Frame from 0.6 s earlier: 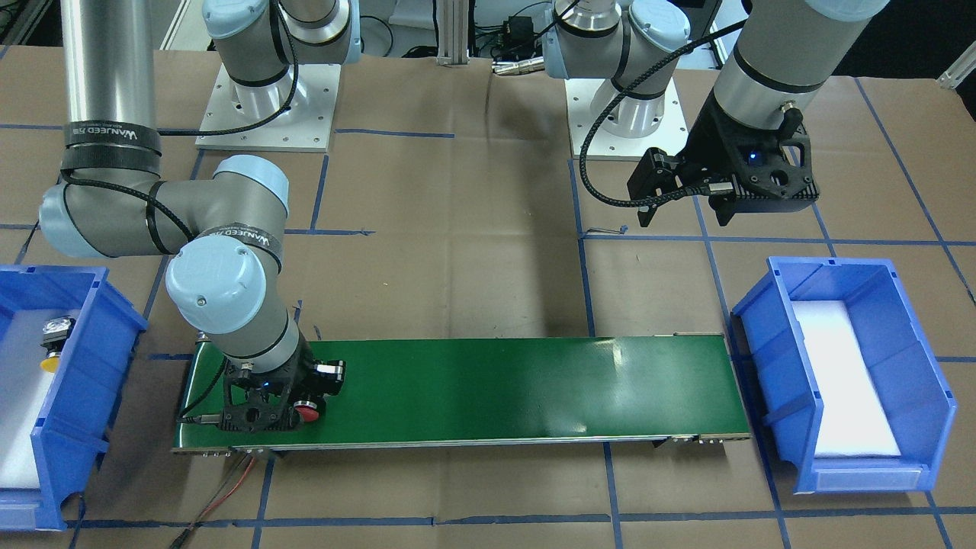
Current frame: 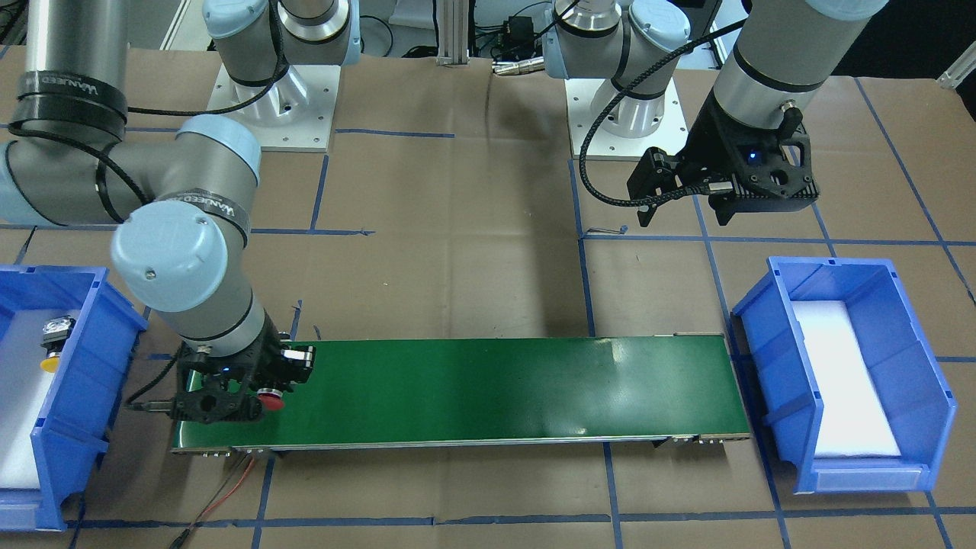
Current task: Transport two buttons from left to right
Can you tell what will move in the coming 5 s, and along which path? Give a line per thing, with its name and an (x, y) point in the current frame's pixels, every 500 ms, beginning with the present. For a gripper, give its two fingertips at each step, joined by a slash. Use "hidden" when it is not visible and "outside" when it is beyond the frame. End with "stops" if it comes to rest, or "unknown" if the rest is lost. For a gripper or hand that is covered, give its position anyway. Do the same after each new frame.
red push button: (271, 386) hidden hidden hidden hidden (14, 428) (23, 424) stops
robot's right gripper: (289, 384)/(258, 383) (123, 355)/(87, 353) outside outside outside (31, 433)/outside (40, 426)/(9, 430) (45, 419)/outside (9, 405)/outside outside (89, 277)/outside

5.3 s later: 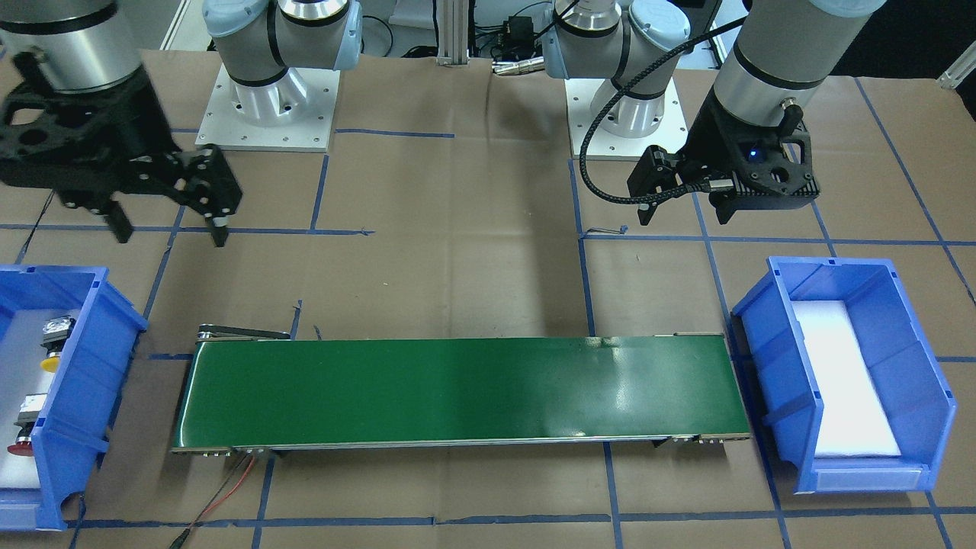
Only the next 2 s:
robot's right gripper: (215, 244)/(126, 240) (300, 216)/(221, 214) (302, 199)/(223, 197) stops

